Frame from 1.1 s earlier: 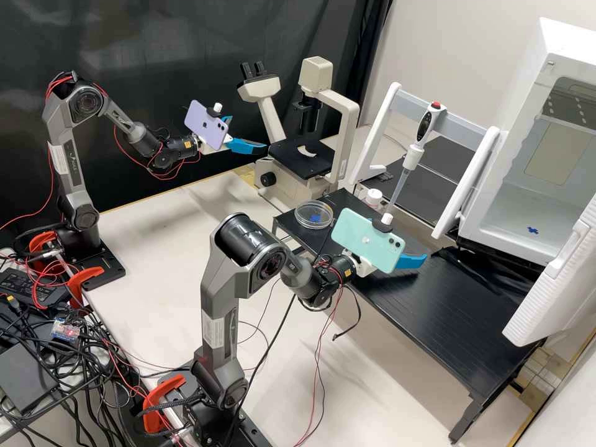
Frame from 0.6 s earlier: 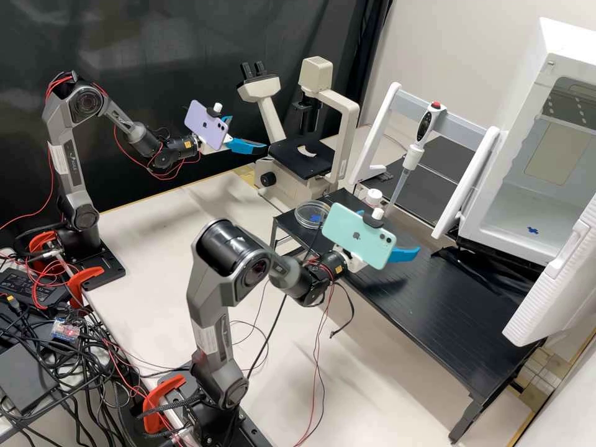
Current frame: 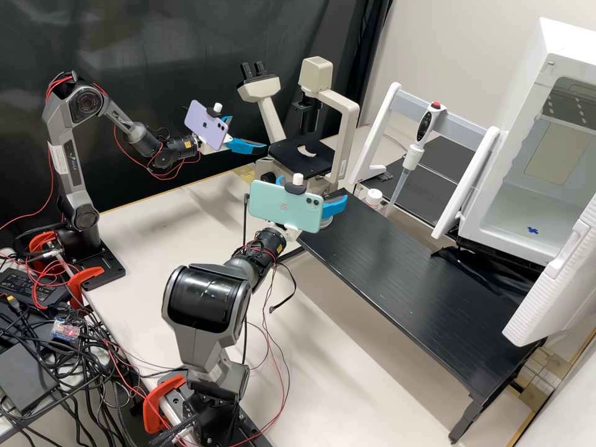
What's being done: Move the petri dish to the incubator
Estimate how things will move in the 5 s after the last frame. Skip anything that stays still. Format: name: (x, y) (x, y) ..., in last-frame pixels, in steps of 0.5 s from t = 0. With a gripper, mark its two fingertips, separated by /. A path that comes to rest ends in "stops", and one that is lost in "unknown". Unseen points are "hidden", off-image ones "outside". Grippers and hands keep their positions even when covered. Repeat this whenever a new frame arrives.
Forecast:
clear petri dish: (314, 215) (314, 215) (314, 215) (314, 215) (315, 214) (318, 212) (324, 213) (361, 217) (436, 224) (509, 214) (546, 216)
robot's right gripper: (342, 203)/(284, 183) (345, 222)/(290, 201) (336, 230)/(283, 209) (331, 226)/(299, 212) (333, 225)/(300, 211) (333, 224)/(300, 210) (334, 224)/(302, 210) (377, 228)/(344, 210) (457, 244)/(422, 219) (528, 230)/(490, 204) (573, 230)/(536, 201)

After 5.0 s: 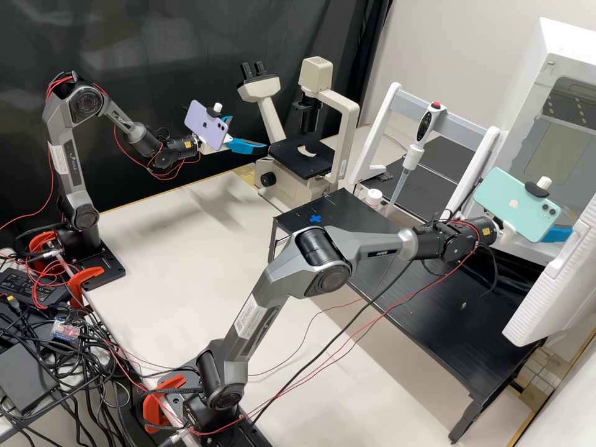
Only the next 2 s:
clear petri dish: (546, 216) (541, 220) (537, 225) (535, 228) (537, 229)
robot's right gripper: (573, 230)/(536, 201) (558, 229)/(521, 206) (556, 239)/(521, 215) (561, 254)/(504, 214) (561, 260)/(503, 216)

